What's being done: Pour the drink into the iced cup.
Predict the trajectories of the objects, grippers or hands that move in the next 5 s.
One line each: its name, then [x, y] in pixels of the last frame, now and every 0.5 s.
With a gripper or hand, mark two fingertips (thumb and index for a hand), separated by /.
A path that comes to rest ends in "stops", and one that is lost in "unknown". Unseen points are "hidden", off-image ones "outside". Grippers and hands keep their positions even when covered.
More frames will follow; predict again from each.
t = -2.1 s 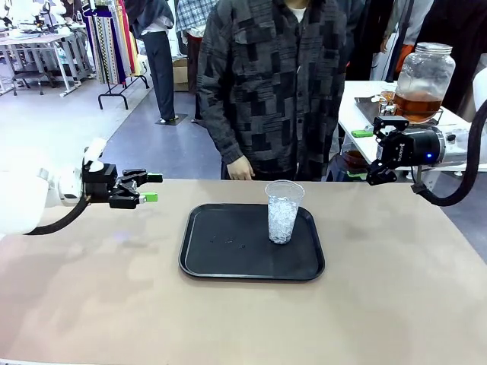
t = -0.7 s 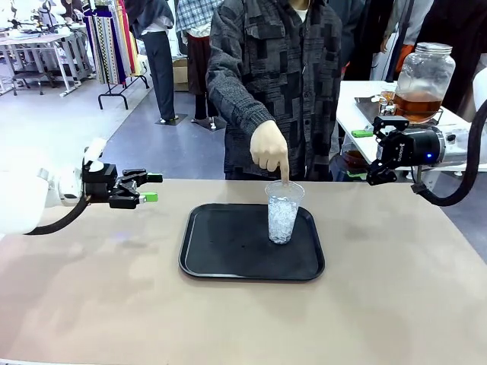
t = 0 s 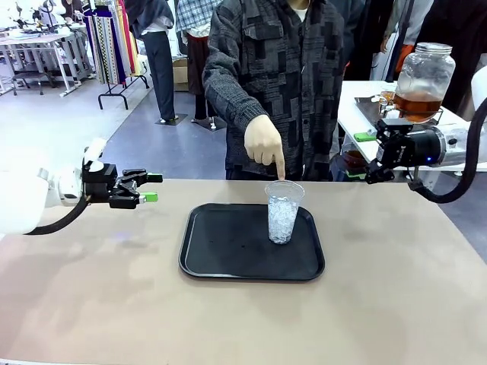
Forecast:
hand on the left: [273, 159]/[282, 179] [275, 157]/[284, 176] [273, 156]/[282, 175] [272, 156]/[281, 174] [273, 157]/[283, 176] [275, 159]/[285, 178] [276, 160]/[287, 180] [276, 161]/[286, 181] [275, 161]/[285, 180] [267, 155]/[278, 170] [258, 156]/[268, 167]
robot's right gripper: [348, 173]/[354, 137] [349, 178]/[363, 159] [350, 177]/[362, 159] [345, 168]/[360, 167] [336, 167]/[346, 183] [335, 169]/[344, 188] [335, 170]/[343, 189] [323, 186]/[330, 204] [314, 197]/[319, 217] [302, 202]/[307, 222] [294, 203]/[299, 223]

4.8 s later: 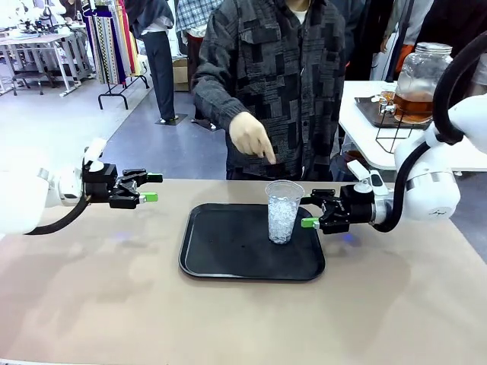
clear plastic cup with ice: [283, 211] [283, 212] [284, 212] [284, 212] [281, 212] [279, 202] [277, 173] [272, 141] stops
hand on the left: [263, 152]/[274, 163] [252, 161]/[258, 172] [242, 171]/[243, 181] [232, 180]/[228, 189] [231, 180]/[227, 189] [230, 180]/[226, 189] [230, 180]/[226, 189] [231, 180]/[228, 189] [234, 176]/[231, 186] [265, 123]/[263, 137] [288, 117]/[271, 138]
robot's right gripper: [296, 203]/[301, 223] [290, 205]/[295, 225] [282, 206]/[288, 226] [276, 208]/[282, 228] [273, 210]/[276, 223] [271, 208]/[275, 220] [269, 162]/[275, 169] [263, 139]/[268, 146] stops

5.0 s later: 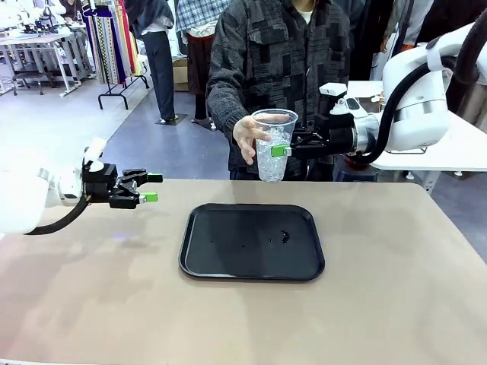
clear plastic cup with ice: [273, 144] [273, 144] [273, 144] [273, 143] [273, 141] [272, 138] [270, 136] [271, 137] [273, 138] [274, 138] [308, 130]
hand on the left: [288, 117]/[271, 138] [290, 119]/[279, 136] [290, 119]/[279, 135] [290, 117]/[279, 133] [289, 114]/[278, 131] [287, 111]/[276, 127] [286, 110]/[274, 125] [286, 111]/[275, 127] [288, 112]/[278, 127] [288, 113]/[279, 128] [325, 107]/[318, 119]
robot's right gripper: [264, 143]/[269, 150] [264, 143]/[269, 150] [264, 142]/[269, 150] [264, 142]/[269, 150] [282, 137]/[290, 148] [312, 134]/[321, 148] [338, 147]/[347, 164] [345, 161]/[354, 178] [343, 166]/[351, 183] stops

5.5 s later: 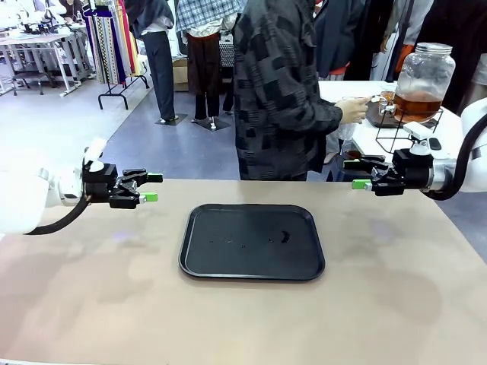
clear plastic cup with ice: [350, 119] [355, 123] [360, 128] [367, 128] [371, 128] stops
hand on the left: [371, 99]/[368, 109] [381, 93]/[380, 102] [392, 88]/[393, 95] [394, 83]/[396, 89] [396, 81]/[399, 87] [400, 85]/[404, 91] stops
hand on the right: outside outside [361, 125]/[364, 116] [367, 124]/[370, 117] stops

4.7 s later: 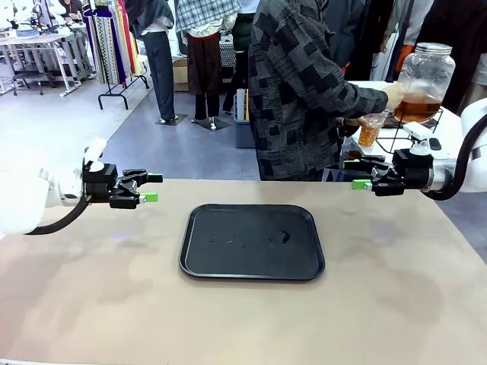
clear plastic cup with ice: [371, 128] [371, 128] [371, 128] [371, 129] [369, 129] [361, 128] [365, 104] [382, 87] [391, 102] stops
hand on the left: [400, 86]/[404, 92] [400, 86]/[403, 92] [399, 85]/[402, 92] [393, 83]/[396, 89] [393, 85]/[396, 91] [396, 87]/[398, 94] [380, 104]/[379, 111] [364, 115]/[364, 121] [355, 119]/[354, 125] [344, 130]/[342, 135] [334, 134]/[332, 140]
hand on the right: [370, 125]/[374, 118] [370, 125]/[374, 118] [370, 126]/[374, 118] [369, 126]/[373, 119] [368, 125]/[371, 118] [358, 123]/[364, 117] [363, 102]/[369, 97] [383, 87]/[389, 81] [387, 104]/[393, 97] [384, 104]/[391, 97] [364, 117]/[366, 115]

